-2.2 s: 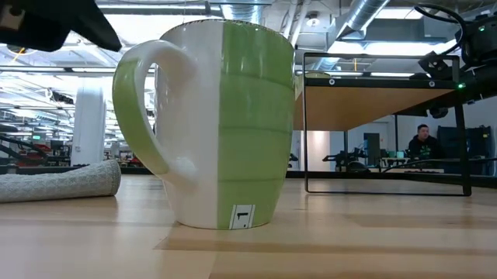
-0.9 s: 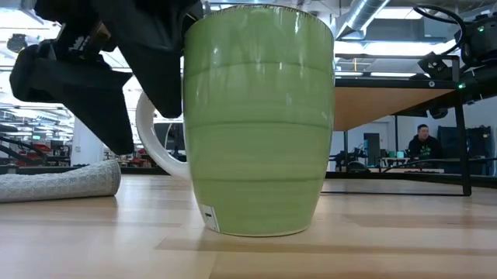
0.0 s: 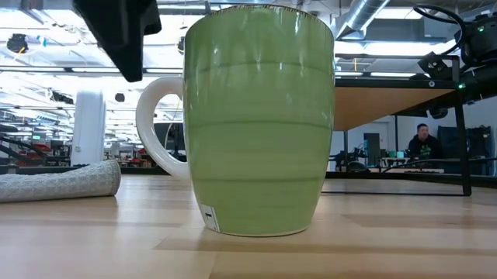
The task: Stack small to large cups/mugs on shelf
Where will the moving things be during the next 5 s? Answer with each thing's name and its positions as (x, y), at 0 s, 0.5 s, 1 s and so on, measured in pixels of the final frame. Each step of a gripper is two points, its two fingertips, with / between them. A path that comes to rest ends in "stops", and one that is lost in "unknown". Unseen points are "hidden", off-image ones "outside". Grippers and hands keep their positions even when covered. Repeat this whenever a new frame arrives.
green and white mug: (248, 120) (248, 120) (248, 120) (248, 120) (248, 120) (248, 120) (248, 120) (248, 120) (250, 124) (256, 124) (262, 125)
robot's left gripper: (138, 82)/(121, 53) (155, 85)/(135, 62) (167, 100)/(144, 81) (184, 93)/(163, 70) (188, 96)/(170, 71) (188, 113)/(167, 92) (192, 114)/(174, 94) (186, 113)/(177, 104) (189, 112)/(183, 106) (196, 113)/(191, 109) (198, 110)/(193, 106)

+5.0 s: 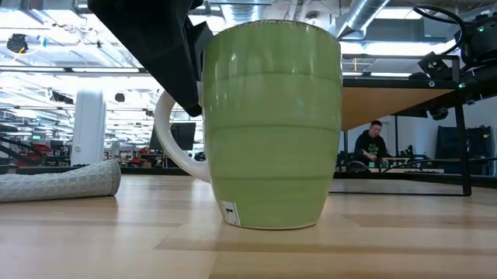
green and white mug: (262, 125) (277, 67) (267, 42) (258, 16) (267, 2) (281, 5) (307, 25) (316, 63) (316, 79) (316, 84) (317, 85)
robot's left gripper: (198, 110)/(193, 106) (214, 64)/(210, 58) (219, 45)/(216, 42) (221, 22)/(221, 19) (242, 1)/outside (256, 10)/(257, 7) (287, 32)/(287, 31) (294, 59)/(295, 58) (293, 70)/(294, 69) (296, 81)/(297, 80) (297, 80)/(298, 79)

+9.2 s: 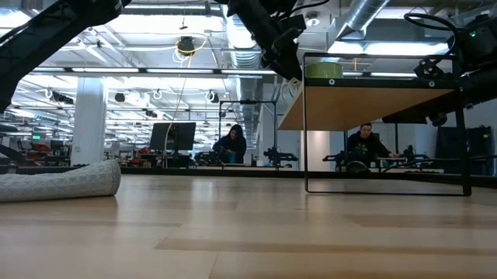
robot's left gripper: (295, 80)/(300, 78) (289, 81)/(295, 82) (283, 74)/(289, 73) (273, 16)/(279, 6) outside outside (150, 41)/(159, 35) (129, 81)/(140, 77) (119, 88)/(132, 87) stops
robot's right gripper: (385, 118)/(387, 119) (385, 118)/(387, 119) (386, 119)/(387, 119) (386, 120)/(387, 120) (386, 102)/(388, 102) (387, 86)/(388, 87) (386, 84)/(388, 85) (386, 84)/(388, 85) (386, 83)/(387, 84) (396, 21)/(395, 23) (433, 30)/(433, 35)

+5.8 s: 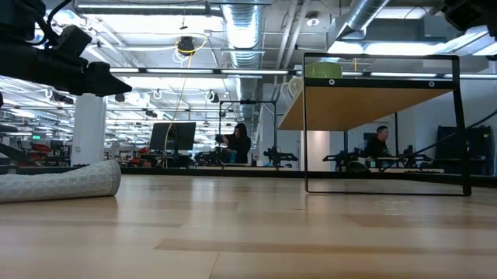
robot's right gripper: (495, 44)/outside outside outside outside outside outside outside outside outside outside outside

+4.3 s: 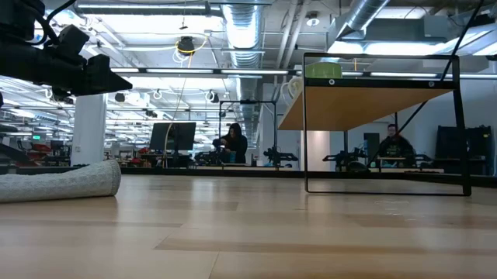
dark blue mug: hidden hidden hidden hidden hidden hidden hidden (495, 35) (460, 29) (399, 19) (350, 11)
robot's right gripper: outside outside outside outside outside outside outside outside outside (411, 1)/(411, 2) (362, 27)/(363, 28)

